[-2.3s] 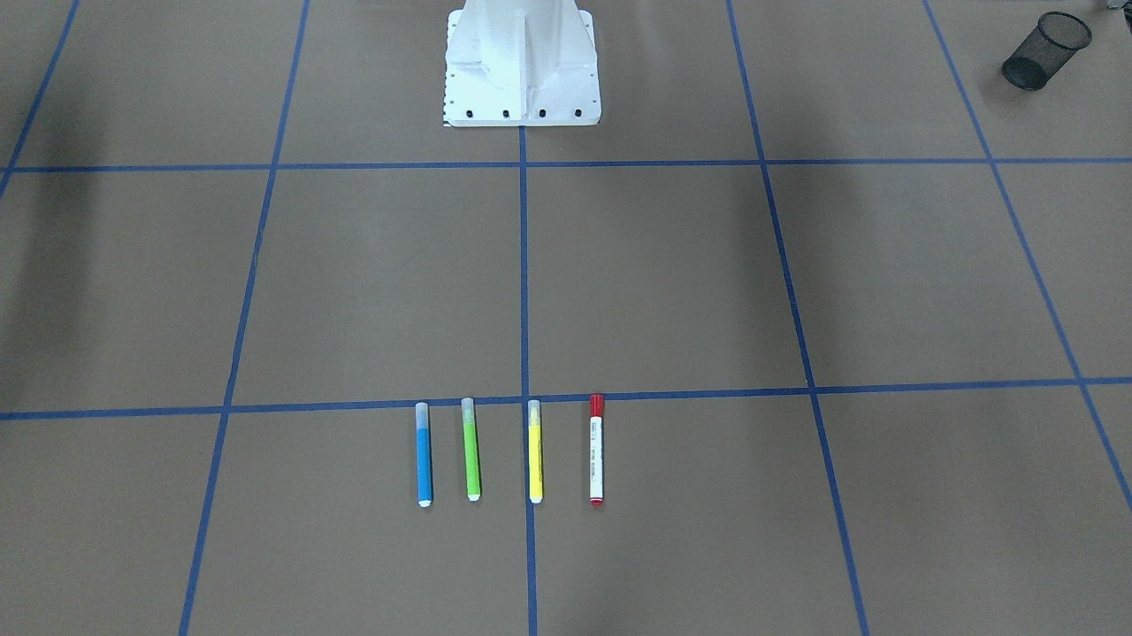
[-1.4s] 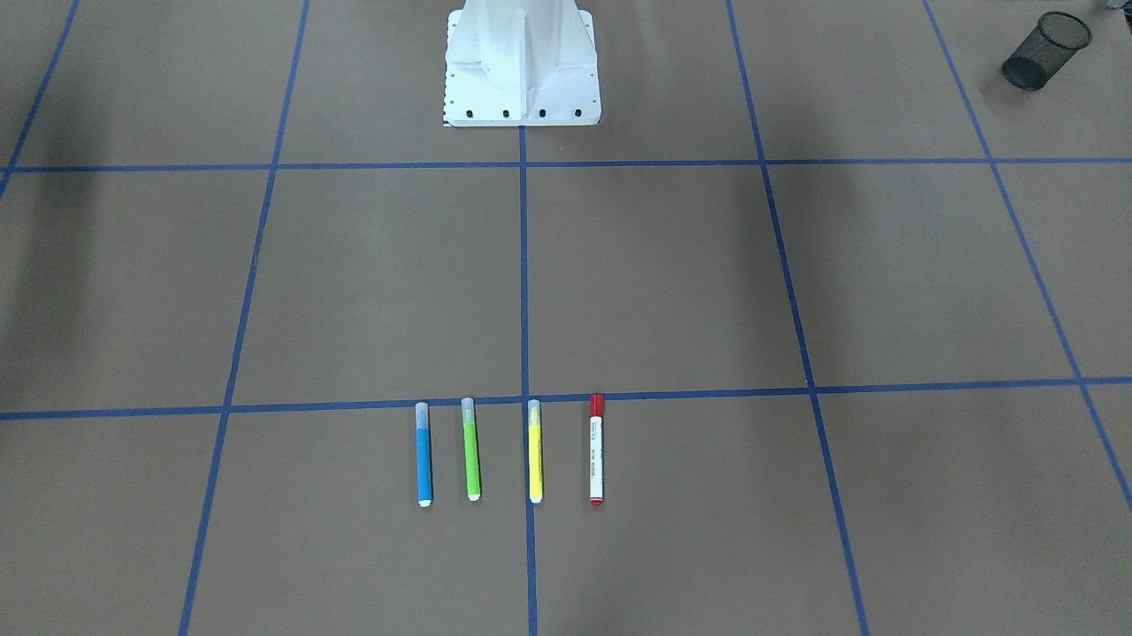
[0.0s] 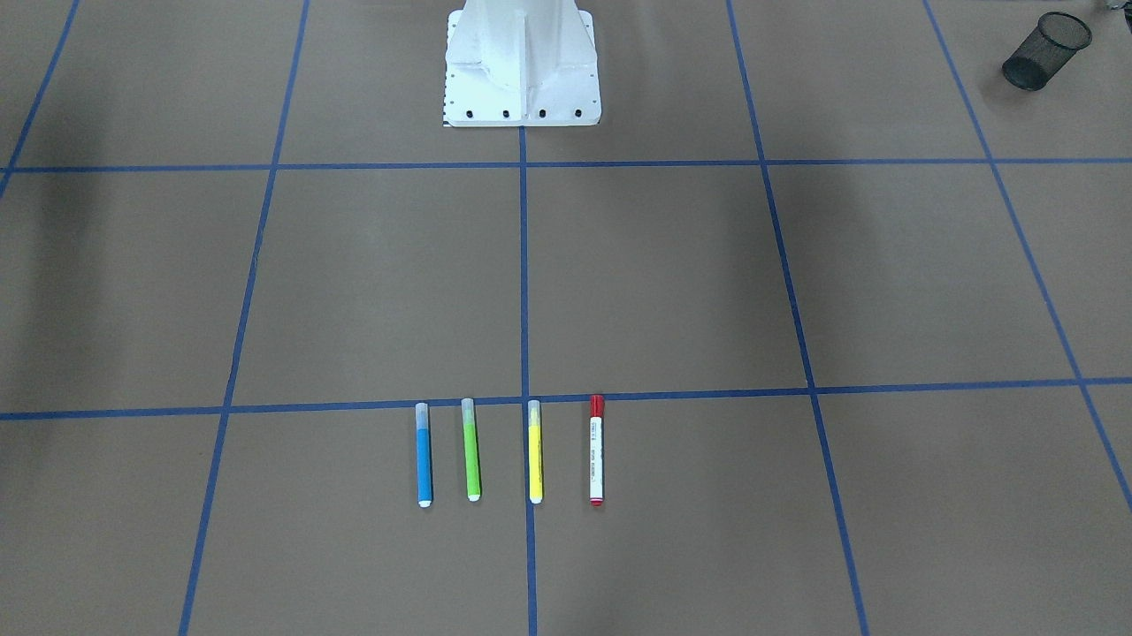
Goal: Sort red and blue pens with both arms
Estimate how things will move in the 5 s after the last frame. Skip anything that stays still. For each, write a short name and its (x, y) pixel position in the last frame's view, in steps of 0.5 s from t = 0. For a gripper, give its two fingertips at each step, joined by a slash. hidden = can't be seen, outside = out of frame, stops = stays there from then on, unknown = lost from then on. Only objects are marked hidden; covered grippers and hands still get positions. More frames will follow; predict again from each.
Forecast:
red and white marker: (596, 450) (596, 450) (596, 450) (596, 450) (596, 450) (596, 450) (596, 450) (596, 450) (596, 450) (596, 450) (640, 460)
robot's left gripper: outside outside/(1128, 314) (1001, 398)/(919, 382) (817, 439)/(738, 431) (693, 446)/(623, 440) (645, 434)/(584, 426) (629, 430)/(577, 422) (619, 423)/(574, 415) (614, 418)/(572, 411) (602, 416)/(580, 412) (611, 428)/(599, 427)
robot's right gripper: outside outside outside (2, 300)/outside (72, 339)/outside (107, 354)/(32, 365) (122, 355)/(47, 366) stops

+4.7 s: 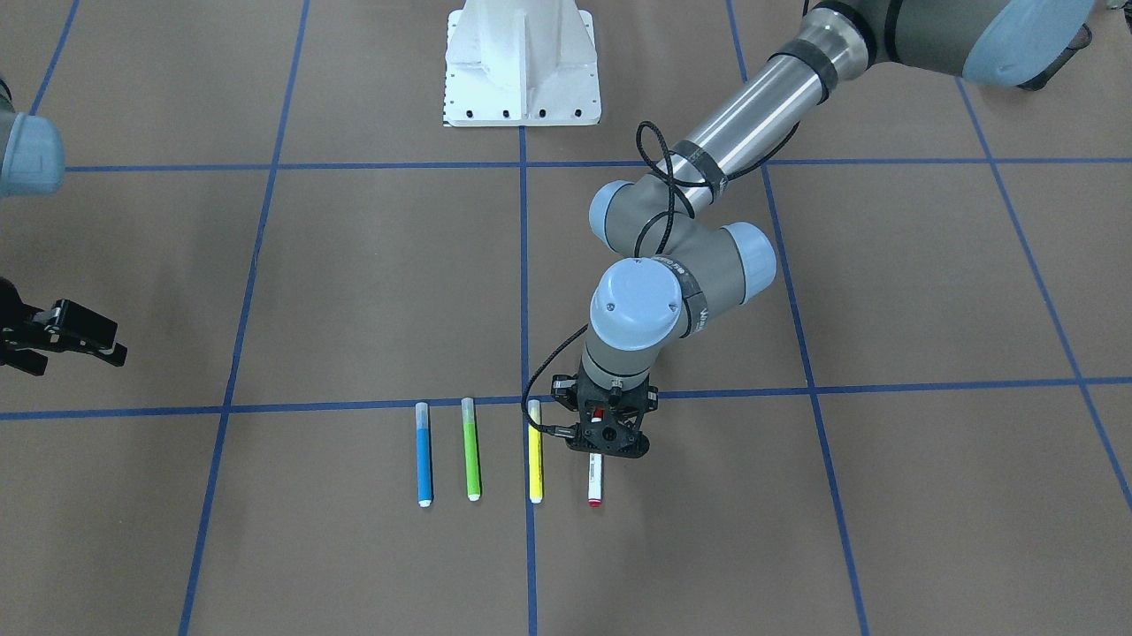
red and white marker: (596, 450) (662, 465) (728, 480) (795, 494) (821, 496) (834, 497) stops
robot's left gripper: (600, 417)/(586, 415) (619, 434)/(607, 433) (675, 435)/(662, 436) (775, 450)/(762, 453) (807, 451)/(793, 453) (816, 453)/(802, 456) stops
robot's right gripper: (120, 359)/(46, 369) (120, 360)/(46, 370) (181, 380)/(104, 392) (320, 413)/(242, 422) (412, 428)/(340, 436) (449, 440)/(385, 442) (446, 434)/(397, 436) (441, 432)/(404, 434) stops

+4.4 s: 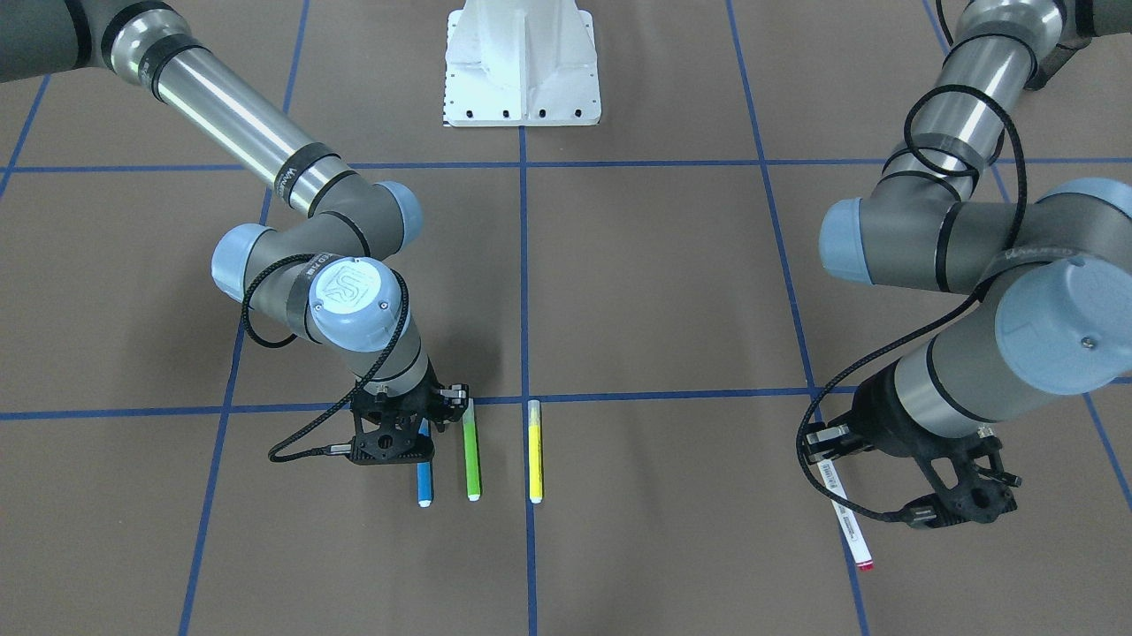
red and white marker: (840, 500) (839, 499) (837, 499) (861, 497) (907, 494) (984, 475) (1073, 423) (1121, 378) hidden hidden hidden
blue pen: (423, 454) (423, 453) (423, 453) (403, 452) (365, 452) (275, 441) (130, 414) (34, 394) hidden hidden hidden
robot's left gripper: (819, 453)/(806, 455) (818, 453)/(805, 455) (817, 452)/(804, 454) (819, 452)/(805, 455) (863, 451)/(850, 453) (970, 431)/(955, 432) (1060, 382)/(1042, 382) outside outside outside outside
robot's right gripper: (441, 428)/(410, 430) (440, 427)/(409, 429) (432, 428)/(412, 429) (435, 423)/(422, 424) (396, 420)/(382, 420) (287, 410)/(272, 410) (150, 384)/(133, 386) outside outside outside outside

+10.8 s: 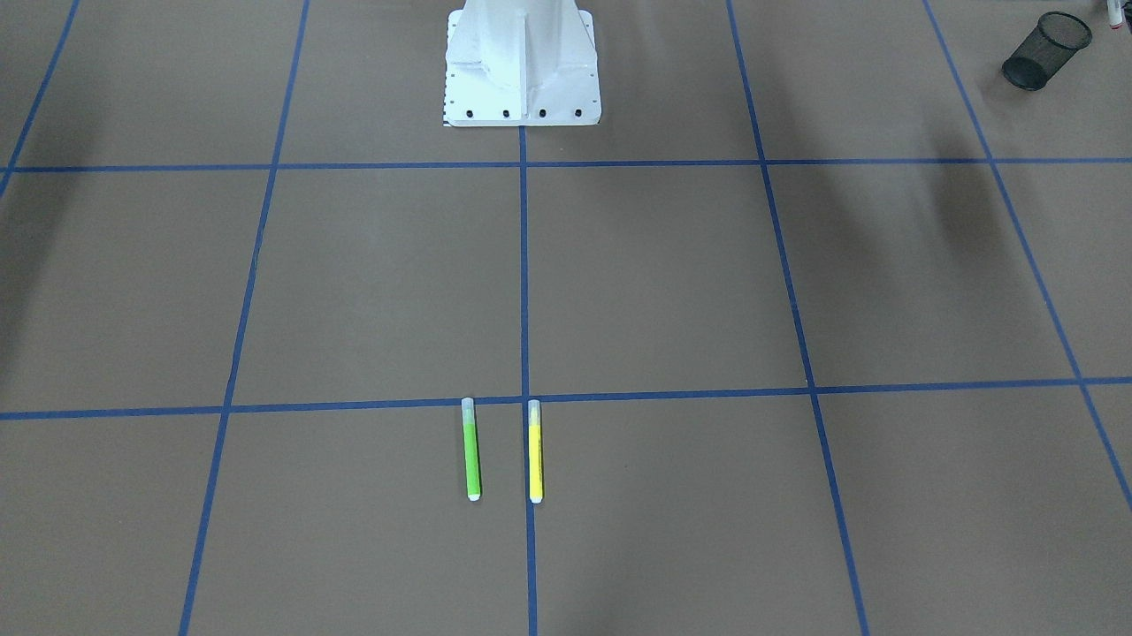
red and white marker: (1114, 5) (1093, 12) (1072, 19) (1051, 26) (1051, 37) (1051, 48) stops
robot's left gripper: outside outside outside outside outside/(1107, 26) outside outside outside outside outside outside

